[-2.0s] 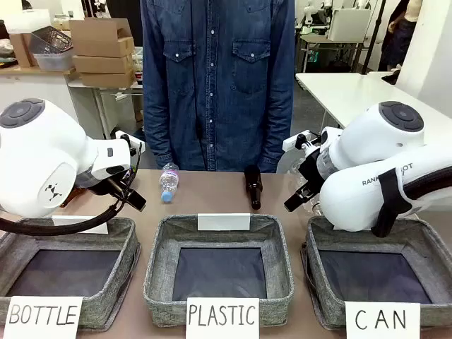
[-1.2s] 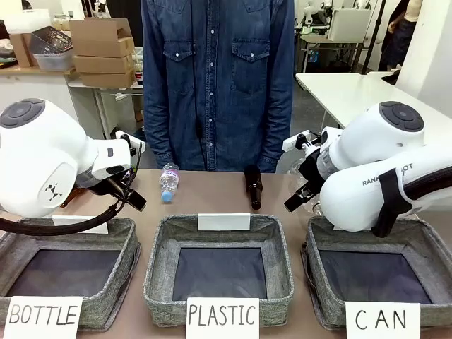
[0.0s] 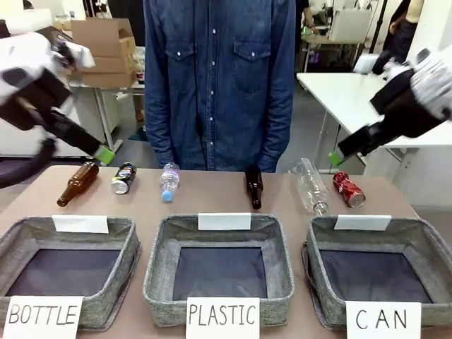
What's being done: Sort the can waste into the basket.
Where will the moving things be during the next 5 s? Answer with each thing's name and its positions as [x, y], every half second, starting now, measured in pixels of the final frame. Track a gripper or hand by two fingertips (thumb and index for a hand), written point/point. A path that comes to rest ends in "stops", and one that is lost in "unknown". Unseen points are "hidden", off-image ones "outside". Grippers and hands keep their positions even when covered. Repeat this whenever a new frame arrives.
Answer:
small plastic bottle with blue cap: [169, 182] [169, 182] [169, 183] [169, 184] hidden hidden [213, 101] [210, 219] [208, 268] stops
hand on the left: outside outside outside [181, 181]/[162, 184] outside outside [199, 81]/[192, 58] [195, 125]/[192, 125] outside outside outside
robot's left gripper: [107, 158]/[85, 142] [29, 155]/[52, 156] [8, 104]/[56, 128] [10, 120]/[54, 138] stops
robot's right gripper: [359, 150]/[333, 158] [415, 138]/[423, 107] [417, 133]/[434, 88] [420, 137]/[432, 96] [433, 146]/[404, 128] [447, 152]/[414, 136] [392, 167]/[362, 163] [362, 184]/[336, 182] [356, 190]/[331, 188] [345, 191]/[338, 191] [342, 189]/[341, 189]

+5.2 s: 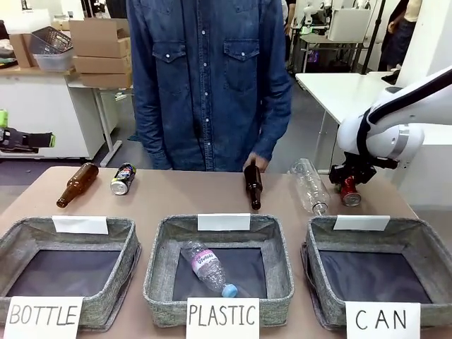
crushed red can: [349, 189] [389, 170] [429, 152] [437, 172] [429, 191] [423, 220] [424, 235] [422, 267] [420, 294] stops
dark brown glass bottle: [254, 186] [232, 150] [210, 114] hidden hidden hidden hidden hidden [61, 269] [53, 271] [49, 272]
hand on the left: outside outside outside outside [196, 87]/[197, 97] outside outside outside [130, 178]/[114, 190] outside outside
hand on the right: [244, 169]/[257, 174] [226, 138]/[234, 150] [209, 107]/[211, 125] outside outside [249, 73]/[257, 75] [264, 178]/[269, 186] [260, 178]/[265, 186] [255, 179]/[260, 187] [248, 180]/[253, 188] [245, 180]/[250, 188]
robot's right gripper: [346, 190]/[337, 189] [350, 184]/[340, 183] [414, 159]/[403, 157] [434, 177]/[425, 177] [410, 206]/[408, 212] [409, 226]/[420, 238] [408, 218]/[427, 240] [404, 209]/[428, 238] [397, 208]/[419, 236] [428, 182]/[444, 168] [429, 176]/[439, 143]

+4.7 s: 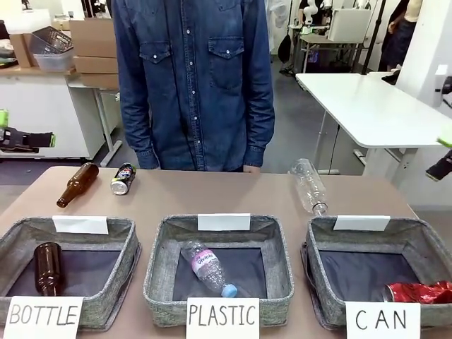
amber glass bottle: [79, 183] [79, 183] [79, 183] [79, 183] [93, 155] hidden hidden hidden [87, 265] [82, 265] [74, 267]
hand on the left: outside outside outside [83, 171]/[56, 174] [105, 150]/[80, 155] outside outside outside [102, 251]/[73, 268] [167, 148]/[162, 154] outside
robot's left gripper: [9, 121]/[53, 139] [9, 121]/[53, 139] [9, 121]/[53, 139] [12, 123]/[54, 141] outside/[2, 150] outside outside outside outside outside outside

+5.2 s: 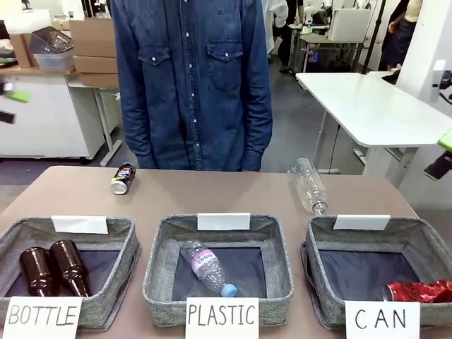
small plastic bottle with blue cap: [208, 268] [208, 268] [208, 268] [208, 268] [208, 268] [205, 268] [198, 267] [185, 263] stops
large clear plastic bottle: [309, 186] [309, 186] [301, 178] [275, 155] hidden [210, 171] [228, 263] [225, 267] stops
black Pepsi can: [124, 179] [124, 179] [124, 179] [124, 179] [124, 179] [123, 178] [123, 178] [109, 166] [97, 177] [90, 193] [90, 193]
hand on the right: outside [256, 175]/[268, 183] [281, 169]/[313, 169] [255, 155]/[280, 149] outside [215, 166]/[245, 197] [227, 224]/[256, 245] [246, 151]/[251, 156] outside outside outside
robot's left gripper: [36, 103]/[20, 119] [126, 154]/[100, 156] [131, 163]/[106, 165] [139, 179]/[113, 180] [136, 184]/[113, 184] [129, 186]/[125, 186] [132, 184]/[121, 184] [119, 171]/[107, 171] [105, 185]/[97, 180] stops

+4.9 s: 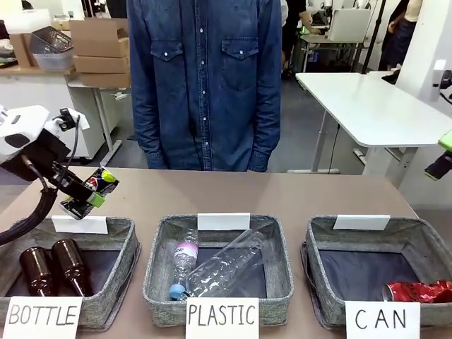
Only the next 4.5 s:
black Pepsi can: [90, 193] [90, 194] [249, 129] [369, 169] [378, 226] [371, 225] [372, 251] [372, 272] stops
robot's left gripper: [105, 185]/[97, 180] [102, 204]/[96, 197] [267, 131]/[264, 117] [364, 195]/[365, 182] [375, 243]/[375, 229] [375, 244]/[367, 213] [376, 241]/[369, 211] [320, 211]/[311, 188] [193, 150]/[177, 152] [118, 132]/[116, 155]
robot's right gripper: [432, 175]/[444, 146] outside outside outside outside outside outside outside [344, 153]/[340, 127] [315, 117]/[310, 77]

